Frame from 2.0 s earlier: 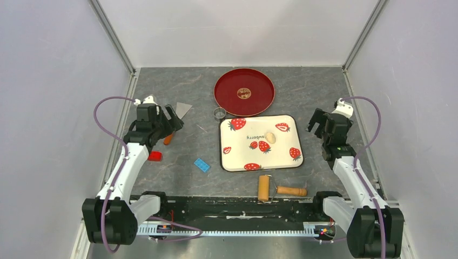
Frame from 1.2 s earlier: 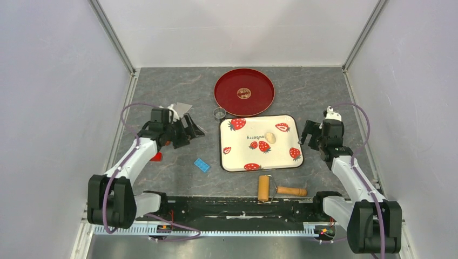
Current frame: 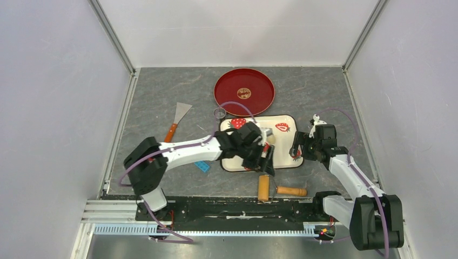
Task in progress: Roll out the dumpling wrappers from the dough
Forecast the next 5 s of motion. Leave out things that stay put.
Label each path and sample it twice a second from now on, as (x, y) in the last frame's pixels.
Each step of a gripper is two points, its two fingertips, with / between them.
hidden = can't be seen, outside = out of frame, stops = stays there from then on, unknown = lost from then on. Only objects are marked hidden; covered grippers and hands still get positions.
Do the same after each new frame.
wooden dough roller: (279, 189) (278, 190) (277, 191) (275, 190) (271, 174) (235, 163) (231, 163) (231, 163) (232, 164) (233, 164) (236, 166)
robot's left gripper: (261, 171)/(274, 175) (275, 192)/(285, 198) (267, 194)/(275, 199) (270, 195)/(270, 195) (265, 178)/(265, 178) (230, 168)/(230, 168) (226, 170)/(226, 170) (229, 170)/(229, 170) stops
robot's right gripper: (290, 152)/(309, 155) (297, 155)/(317, 159) (298, 156)/(318, 161) (298, 155)/(318, 160) (295, 147)/(315, 151) (282, 142)/(299, 144) (250, 148)/(261, 148) (238, 156)/(246, 157) (238, 157)/(243, 158) (239, 160)/(243, 160) (239, 162)/(242, 162)

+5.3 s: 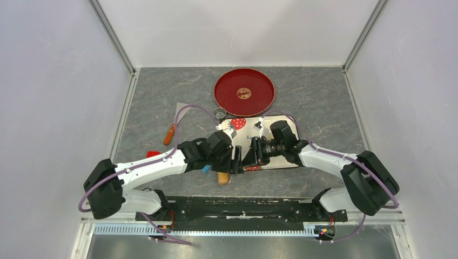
wooden dough roller: (238, 167) (254, 154) (266, 142) (270, 136) (268, 132) (271, 132) (275, 131) (273, 129) (270, 131) (272, 133) (273, 129)
strawberry-print tray: (261, 143) (261, 143) (261, 143) (262, 143) (261, 145) (257, 150) stops
pale dough piece: hidden hidden hidden (270, 137) (270, 139) (267, 142) (266, 144) stops
robot's left gripper: (229, 169)/(243, 171) (228, 156)/(240, 154) (218, 152)/(231, 150) (218, 160)/(228, 158) (223, 161)/(223, 161) (218, 168)/(218, 168) stops
robot's right gripper: (241, 165)/(244, 165) (249, 152)/(253, 151) (267, 140)/(272, 139) (270, 136)/(275, 135) (269, 130)/(274, 129) (271, 130)/(276, 129) (276, 127)/(282, 126) (272, 125)/(278, 124) (269, 127)/(275, 125) (272, 132)/(278, 130) (272, 127)/(278, 125)

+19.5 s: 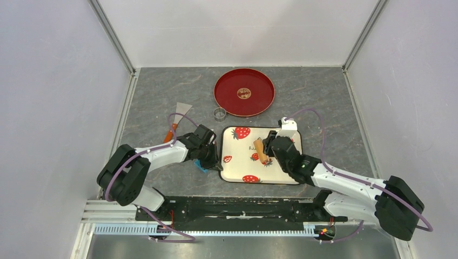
wooden dough roller: (268, 150) (267, 154) (266, 157) (270, 151) (267, 142) (266, 145) (267, 146) (268, 146) (269, 145) (268, 137) (268, 137)
robot's left gripper: (221, 169)/(221, 169) (221, 169)/(221, 169) (221, 169)/(221, 169) (219, 168)/(220, 168) (205, 167)/(214, 166) (221, 156)/(224, 156) (255, 154)/(257, 154) (259, 156)/(259, 156) (252, 160)/(252, 160) (250, 159)/(250, 159) (230, 142)/(239, 140)
robot's right gripper: (264, 143)/(270, 143) (258, 149)/(263, 149) (260, 150)/(266, 149) (266, 145)/(272, 144) (261, 131)/(267, 131) (260, 136)/(265, 136) (262, 137)/(267, 137) (264, 136)/(269, 137) (265, 136)/(270, 137) (263, 122)/(268, 123) (263, 127)/(268, 127)

